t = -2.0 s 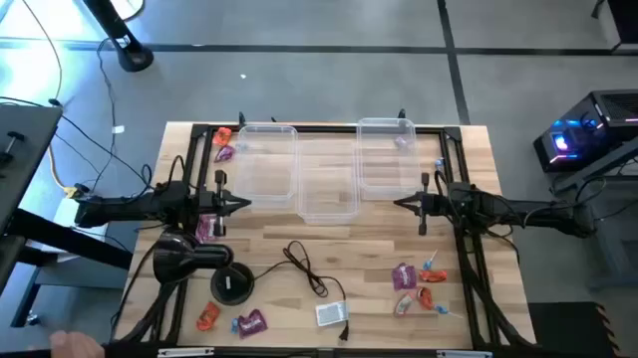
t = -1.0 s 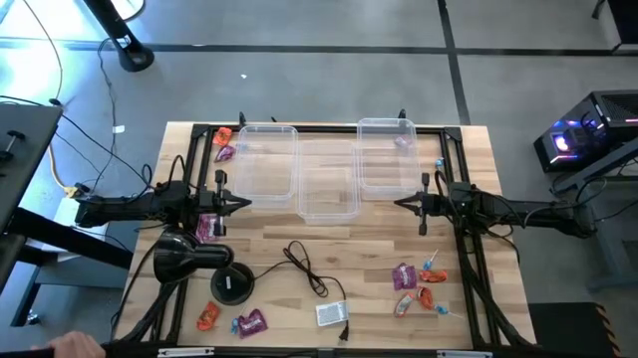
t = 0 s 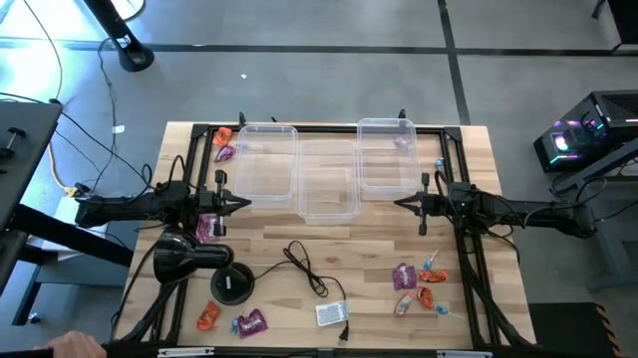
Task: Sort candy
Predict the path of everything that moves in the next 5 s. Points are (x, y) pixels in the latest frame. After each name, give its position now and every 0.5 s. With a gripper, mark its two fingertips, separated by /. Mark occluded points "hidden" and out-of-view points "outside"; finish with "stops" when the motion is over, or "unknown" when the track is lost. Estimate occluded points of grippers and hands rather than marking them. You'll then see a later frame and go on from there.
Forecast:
robot's left gripper: (251, 203)/(251, 203) (251, 203)/(251, 203) (251, 203)/(251, 203) (251, 203)/(251, 203) (251, 203)/(251, 203) (251, 203)/(251, 203) (251, 203)/(251, 203) (247, 198)/(247, 198) (221, 180)/(221, 180) (225, 142)/(225, 142) (204, 97)/(204, 97)
robot's right gripper: (394, 203)/(394, 203) (394, 203)/(394, 203) (394, 203)/(394, 203) (394, 203)/(394, 203) (394, 203)/(394, 203) (394, 203)/(394, 203) (399, 183)/(399, 183) (416, 171)/(416, 171) (423, 167)/(423, 167) (417, 165)/(417, 165) (406, 161)/(406, 161)

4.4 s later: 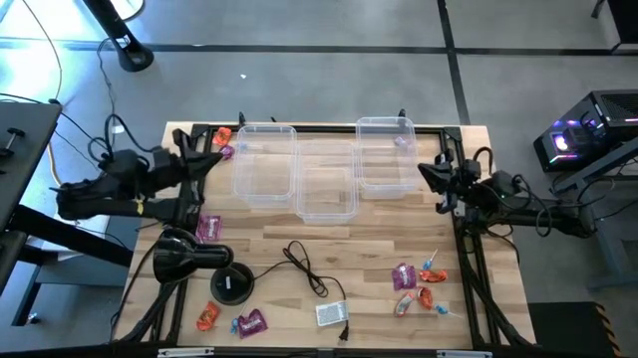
robot's left gripper: (225, 152)/(225, 152) (201, 99)/(201, 99) (226, 94)/(226, 94) (224, 87)/(228, 90) (221, 110)/(231, 115) (225, 124)/(236, 127) (228, 125)/(239, 128) (218, 110)/(230, 113) (216, 107)/(228, 108) (212, 112)/(224, 112) (228, 130)/(238, 130)
robot's right gripper: (417, 166)/(417, 166) (409, 161)/(409, 161) (400, 164)/(400, 164) (398, 166)/(398, 166) (392, 170)/(392, 170) (385, 175)/(385, 175) stops

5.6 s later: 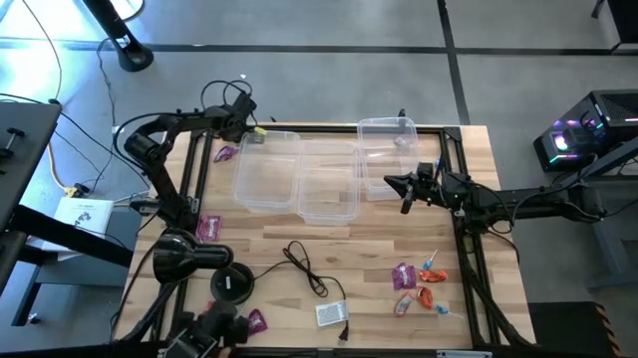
clear plastic container: (267, 171) (266, 178) (265, 184) (265, 188) (264, 189) (263, 190) (263, 198) (263, 205) stops
blue lollipop: (245, 149) (247, 150) (249, 153) (249, 155) (250, 156) (250, 157) (252, 165) (254, 171) stops
robot's left gripper: (238, 137)/(248, 139) (244, 142)/(253, 145) (245, 149)/(255, 152) (246, 149)/(251, 152) (249, 147)/(249, 147) (242, 150)/(243, 150) (248, 151)/(256, 154) (251, 153)/(259, 157) (234, 125)/(244, 126) (227, 122)/(237, 122) (229, 126)/(238, 126)

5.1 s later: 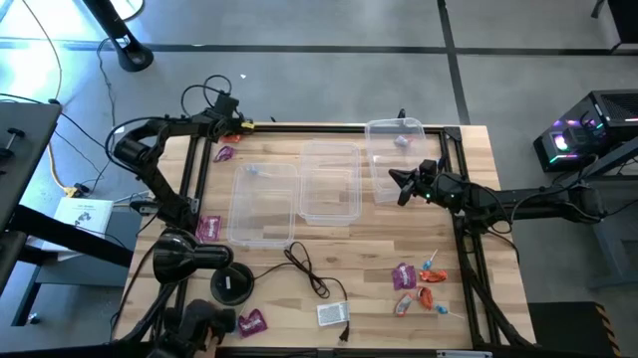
robot's left gripper: (229, 128)/(238, 128) (231, 132)/(239, 133) (231, 132)/(238, 133) (230, 134)/(238, 136) (236, 138)/(236, 138) (229, 124)/(229, 124) (230, 140)/(237, 142) (219, 143)/(229, 148) (222, 144)/(230, 152) (223, 151)/(225, 152) (223, 136)/(223, 136)

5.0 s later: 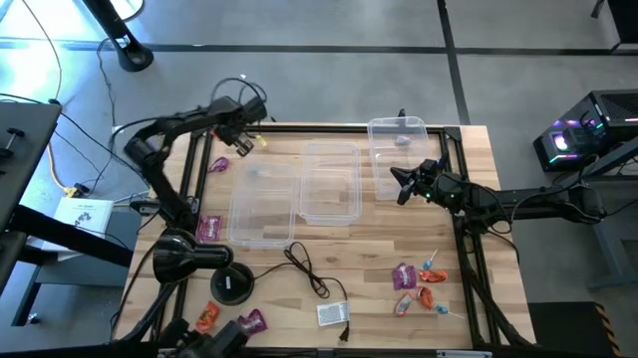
clear plastic container: (400, 158) (400, 158) (400, 158) (400, 158) (400, 158) (400, 158) (400, 158) (400, 158) (393, 160) (386, 162) (383, 162)
orange candy packet: hidden (248, 122) (265, 199) (273, 208) (279, 216) stops
robot's left gripper: (223, 136)/(223, 136) (255, 135)/(255, 135) (267, 204)/(267, 205) (271, 202)/(274, 209) (279, 172)/(284, 183) (287, 156)/(293, 167) (294, 160)/(299, 170) (295, 167)/(298, 177) (295, 170)/(298, 180) stops
robot's right gripper: (390, 169)/(390, 169) (390, 169)/(390, 169) (390, 169)/(390, 169) (388, 164)/(388, 164) (392, 137)/(399, 131) (417, 103)/(432, 102) (420, 114)/(433, 114) (424, 112)/(437, 113) (417, 123)/(428, 123) stops

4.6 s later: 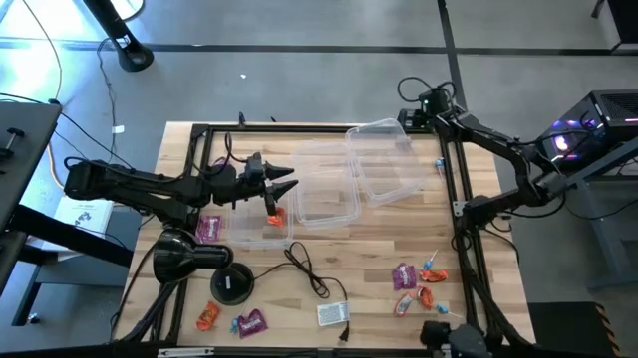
orange and white candy: (402, 140) (400, 141) (398, 142) (397, 142) (397, 132) (364, 139) (308, 167) (285, 194) (274, 217) stops
robot's left gripper: (295, 171)/(298, 182) (295, 172)/(298, 182) (294, 173)/(298, 183) (292, 173)/(296, 184) (285, 166)/(288, 177) (279, 155)/(283, 168) (279, 153)/(280, 167) (279, 155)/(280, 169) (280, 158)/(281, 171) (283, 162)/(285, 175) (283, 165)/(286, 178)
robot's right gripper: (417, 118)/(428, 119) (411, 125)/(421, 128) (399, 140)/(409, 141) (407, 145)/(408, 145) (414, 120)/(414, 120) (373, 124)/(373, 124) (304, 163)/(304, 163) (268, 185)/(268, 183) (280, 200)/(282, 185) (344, 136)/(354, 123) (417, 126)/(433, 123)

